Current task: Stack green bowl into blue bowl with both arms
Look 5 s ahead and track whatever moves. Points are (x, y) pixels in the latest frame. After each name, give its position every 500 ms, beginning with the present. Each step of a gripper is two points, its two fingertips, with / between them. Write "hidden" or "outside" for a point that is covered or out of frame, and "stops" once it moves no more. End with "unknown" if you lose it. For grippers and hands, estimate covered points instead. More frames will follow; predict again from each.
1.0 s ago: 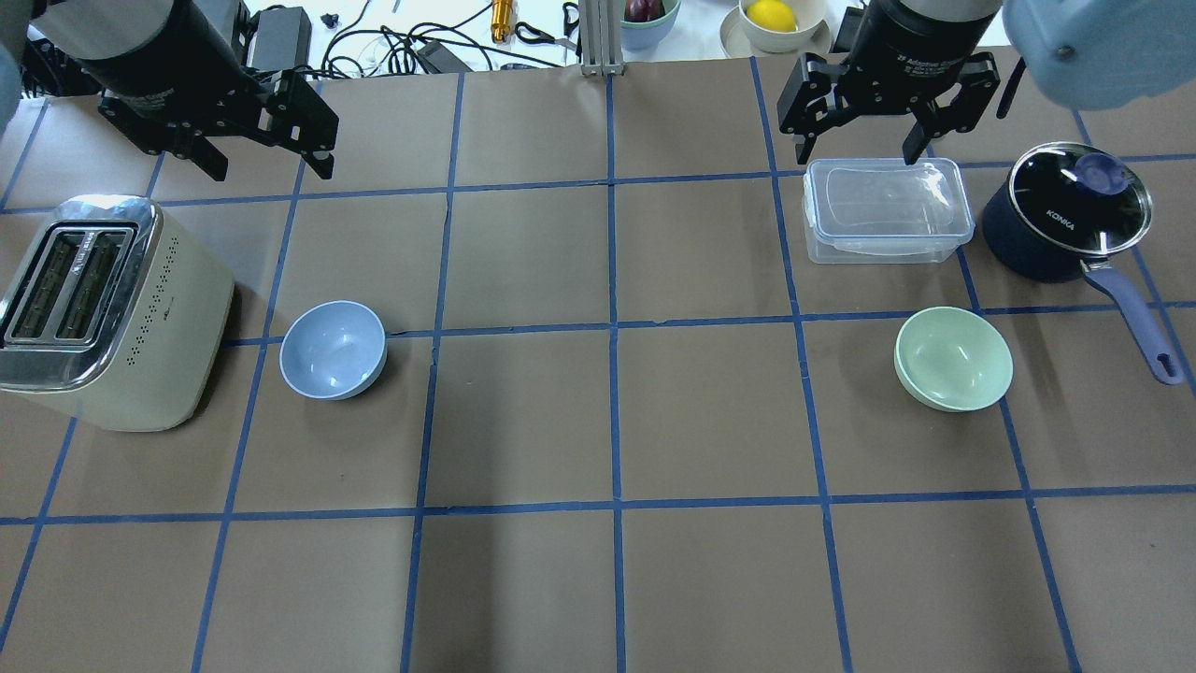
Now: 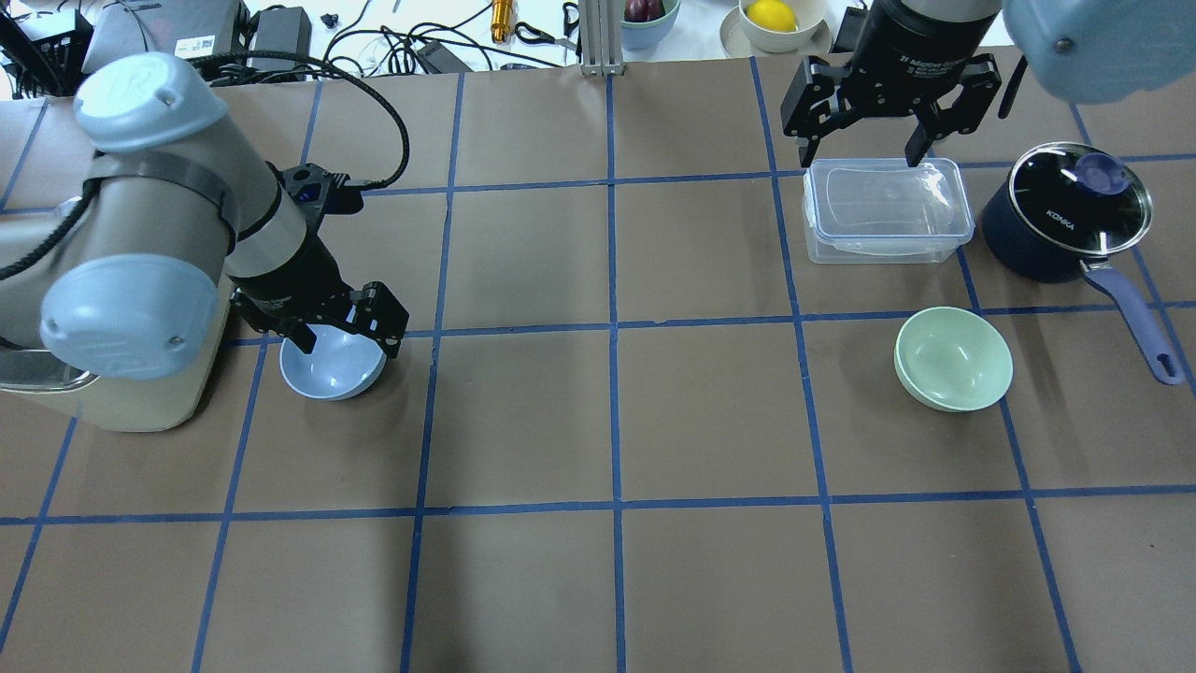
blue bowl: (333, 350) (333, 350) (333, 350) (360, 348) (431, 337) (498, 330) (556, 331) (614, 333) stops
robot's left gripper: (317, 347)/(394, 351) (335, 370)/(405, 375) (350, 368)/(406, 373) (373, 370)/(390, 372) (423, 337)/(426, 337) (579, 335)/(583, 335) (648, 335)/(652, 335) (606, 303)/(650, 301) (419, 230)/(498, 228) (292, 199)/(382, 201) (278, 207)/(371, 206)
robot's right gripper: (808, 159)/(905, 159) (807, 163)/(905, 163) (807, 164)/(904, 164) (807, 165)/(904, 165) (808, 165)/(905, 165) (808, 168)/(905, 169) (812, 172)/(909, 172) (843, 169)/(939, 169) (905, 228)/(990, 223) (959, 310)/(1034, 308) (977, 363)/(1045, 365)

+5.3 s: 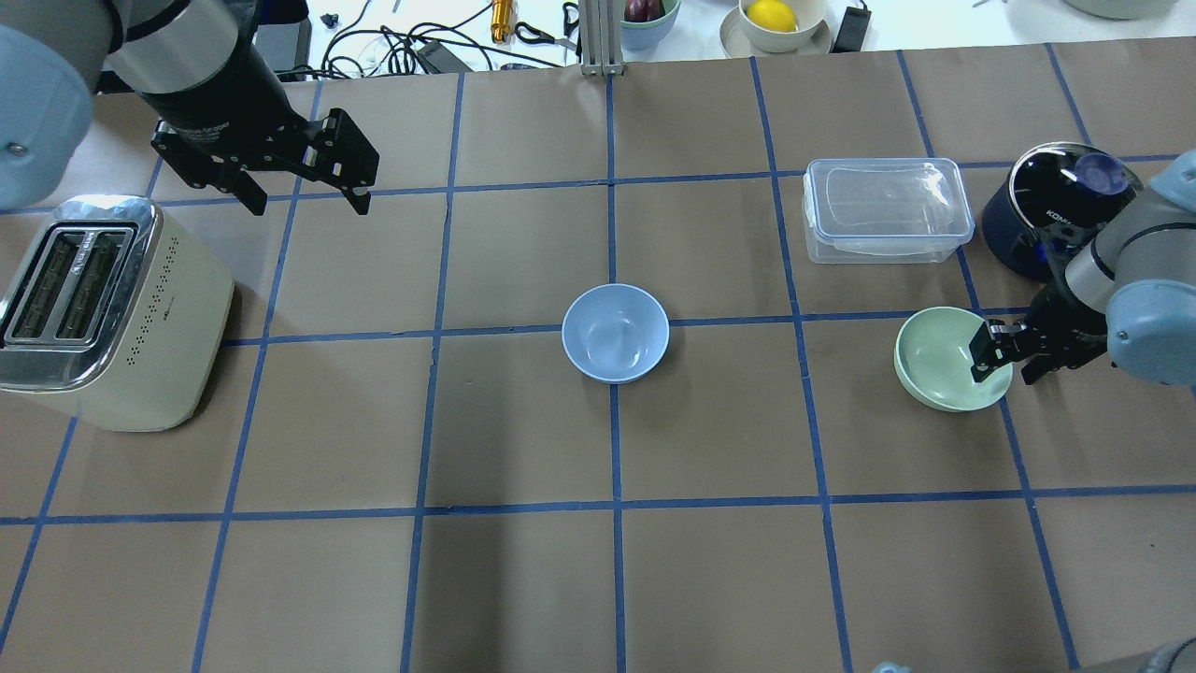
green bowl: (953, 359) (920, 331) (886, 303) (762, 300) (619, 310) (620, 312) (618, 321) stops
robot's right gripper: (976, 372)/(1032, 374) (1002, 368)/(1008, 368) (971, 323)/(974, 323) (777, 300)/(781, 301) (672, 322)/(676, 323) (672, 322)/(675, 323) (672, 326)/(677, 327) (663, 279)/(725, 292) (711, 221)/(791, 232) (763, 193)/(852, 195) (839, 167)/(932, 168)

